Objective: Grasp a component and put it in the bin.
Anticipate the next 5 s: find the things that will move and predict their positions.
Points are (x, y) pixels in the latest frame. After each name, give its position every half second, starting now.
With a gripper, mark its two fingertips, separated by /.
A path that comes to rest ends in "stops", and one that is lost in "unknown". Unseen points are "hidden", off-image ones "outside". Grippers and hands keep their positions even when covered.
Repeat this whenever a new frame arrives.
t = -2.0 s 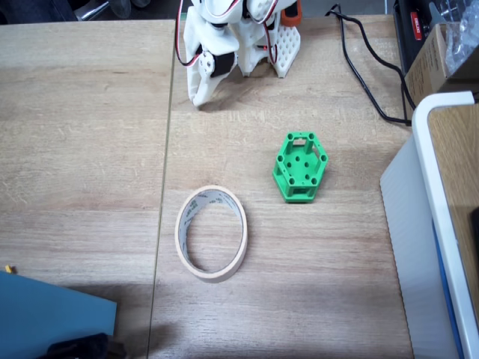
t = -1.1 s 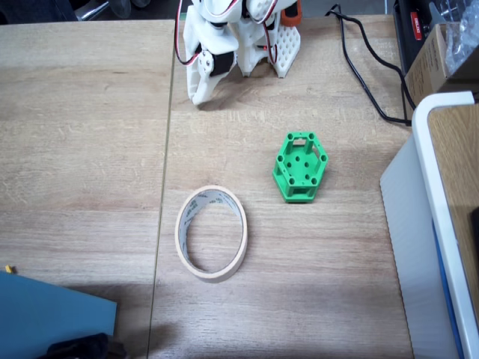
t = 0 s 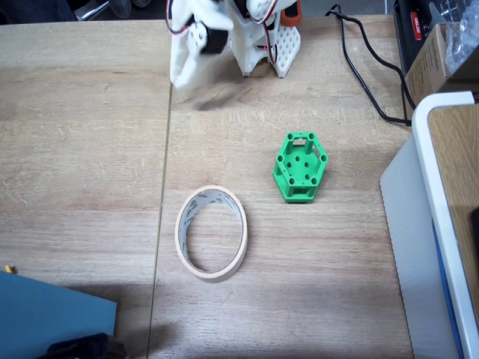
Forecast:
green hexagonal plastic component: (300, 167) (300, 167) (300, 167) (300, 167) (300, 167) (300, 167) (300, 167) (300, 167) (300, 167) (300, 180) (299, 198)
gripper: (166, 86)/(166, 86) (183, 100)/(183, 100) (210, 123)/(211, 123) (242, 156)/(253, 161) (270, 151)/(283, 154) (272, 136)/(285, 139) (275, 142)/(289, 146) (276, 147)/(289, 151) (275, 147)/(287, 150) (275, 159)/(286, 163) (281, 185)/(281, 185)

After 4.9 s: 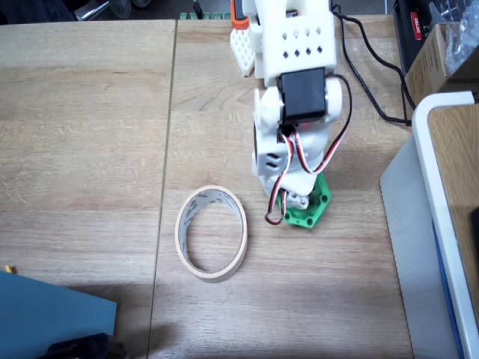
green hexagonal plastic component: (301, 196) (284, 213) (286, 206) (225, 202) (199, 212) (200, 219) (202, 224) (206, 225) stops
gripper: (281, 186)/(283, 186) (284, 189)/(284, 189) (286, 184)/(286, 184) (227, 181)/(227, 181) (201, 189)/(201, 189) (198, 198)/(198, 198) (203, 198)/(203, 198) (204, 199)/(211, 204) (204, 198)/(213, 206) (216, 191)/(229, 198) (181, 148)/(183, 149)

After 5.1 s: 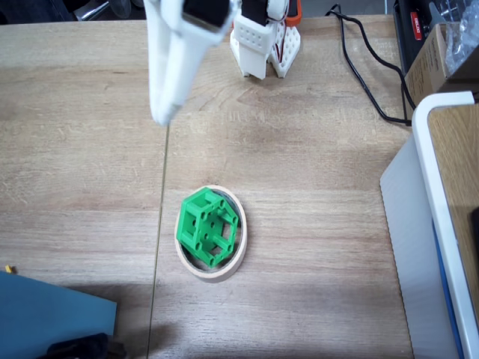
gripper: (170, 137)/(170, 137) (156, 104)/(156, 104) (180, 115)/(181, 115) (189, 121)/(189, 121) (202, 115)/(202, 115) (211, 108)/(211, 108) stops

